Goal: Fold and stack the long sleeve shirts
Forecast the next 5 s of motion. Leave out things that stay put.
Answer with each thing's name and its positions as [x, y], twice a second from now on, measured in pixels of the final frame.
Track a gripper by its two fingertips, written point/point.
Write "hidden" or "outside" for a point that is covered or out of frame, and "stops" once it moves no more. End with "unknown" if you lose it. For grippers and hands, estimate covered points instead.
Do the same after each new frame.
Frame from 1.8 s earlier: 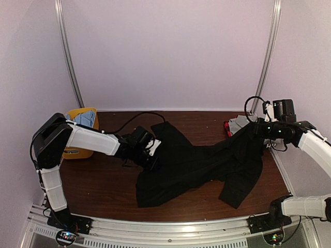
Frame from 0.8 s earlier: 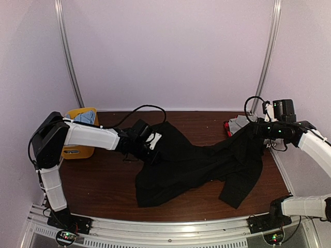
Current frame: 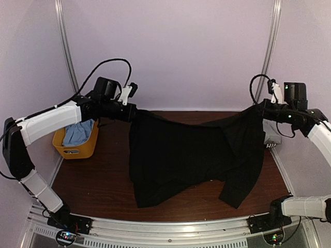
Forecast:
black long sleeve shirt: [196, 153] [191, 128] [186, 102] [181, 110] [174, 144] [170, 160] stops
robot's left gripper: [140, 114]/[140, 114] [114, 51]/[114, 51] [68, 38]/[68, 38] [46, 41]/[46, 41] [107, 83]/[107, 83] [125, 121]/[125, 121] [121, 116]/[126, 116] [115, 116]/[126, 115] [124, 151]/[137, 152] [121, 165]/[135, 166] [122, 165]/[136, 167]
robot's right gripper: [256, 107]/[256, 107] [259, 58]/[259, 58] [294, 35]/[294, 35] [320, 24]/[320, 24] [241, 82]/[241, 82] [217, 120]/[217, 120] [213, 110]/[216, 111] [222, 114]/[234, 116] [214, 163]/[228, 161] [222, 185]/[232, 185] [221, 189]/[227, 190]

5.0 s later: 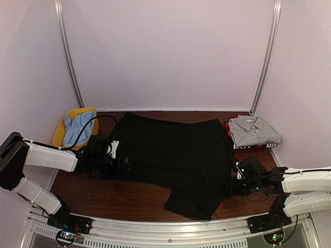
robot's right gripper: [221, 188]/[227, 189] [226, 190]/[226, 190] [228, 172]/[228, 172] [228, 174]/[229, 174] [228, 176]/[229, 176] [225, 189]/[233, 189] [225, 191]/[226, 191] [231, 173]/[231, 173] [221, 103]/[221, 103] [210, 119]/[210, 119] [211, 123]/[222, 124]

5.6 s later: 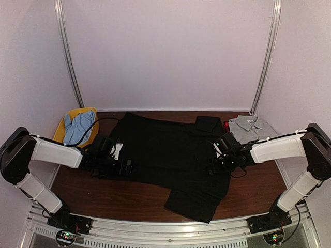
robot's left gripper: [123, 169]/[137, 171] [126, 179]/[138, 182] [124, 167]/[141, 170] [123, 158]/[140, 161] [123, 159]/[139, 162] [122, 168]/[136, 174] [130, 167]/[143, 177] [135, 170]/[146, 186] [133, 171]/[143, 188] [133, 171]/[140, 182] [126, 173]/[130, 180]
robot's right gripper: [206, 169]/[218, 168] [214, 164]/[226, 163] [203, 173]/[218, 167] [196, 220]/[208, 206] [203, 217]/[208, 211] [208, 204]/[208, 204] [223, 162]/[223, 162] [221, 155]/[221, 155] [217, 152]/[217, 152] [217, 152]/[217, 152] [220, 147]/[220, 147]

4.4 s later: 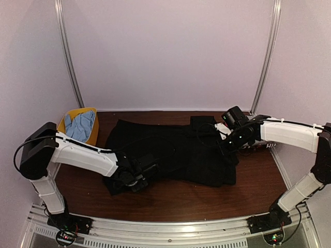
robot's left gripper: [134, 171]/[141, 183] [127, 173]/[131, 180] [120, 166]/[120, 166] [121, 156]/[122, 158] [110, 149]/[115, 156] [101, 150]/[113, 164] [99, 148]/[112, 162] [103, 132]/[121, 141] [108, 132]/[127, 139] stops
robot's right gripper: [217, 152]/[217, 152] [220, 148]/[220, 148] [220, 143]/[220, 143] [215, 136]/[215, 136] [216, 138]/[216, 138] [215, 139]/[215, 139] [214, 139]/[224, 136] [215, 162]/[225, 161] [211, 163]/[218, 163] [212, 163]/[220, 164] [212, 162]/[214, 163]

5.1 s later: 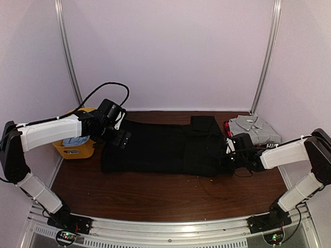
robot's left gripper: [110, 133]/[128, 141] [115, 136]/[132, 144] [127, 140]/[143, 147] [145, 149]/[159, 158] [168, 157]/[176, 166] [184, 161]/[189, 168] [189, 164]/[189, 164] [186, 131]/[186, 131] [184, 132]/[184, 132] [182, 131]/[182, 131] [182, 136]/[182, 136]
robot's right gripper: [212, 161]/[212, 161] [210, 145]/[210, 145] [206, 141]/[206, 141] [206, 136]/[206, 136] [205, 136]/[205, 136] [204, 136]/[204, 136] [205, 138]/[205, 138] [207, 130]/[207, 130] [212, 132]/[216, 136] [208, 144]/[214, 147] [198, 140]/[205, 142]

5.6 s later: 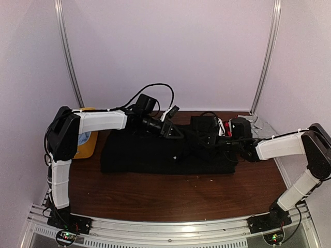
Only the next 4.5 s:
robot's left gripper: [182, 138]/[183, 137] [174, 143]/[180, 143] [171, 146]/[177, 147] [172, 151]/[177, 152] [174, 152]/[175, 152] [171, 149]/[171, 149] [151, 138]/[151, 138] [140, 149]/[140, 149] [131, 152]/[131, 152] [128, 156]/[129, 154]
robot's right gripper: [198, 140]/[198, 140] [203, 138]/[203, 138] [203, 137]/[203, 137] [202, 137]/[202, 137] [202, 138]/[202, 138] [203, 138]/[204, 138] [208, 133]/[214, 135] [214, 145]/[222, 146] [215, 149]/[222, 150] [214, 149]/[221, 150]

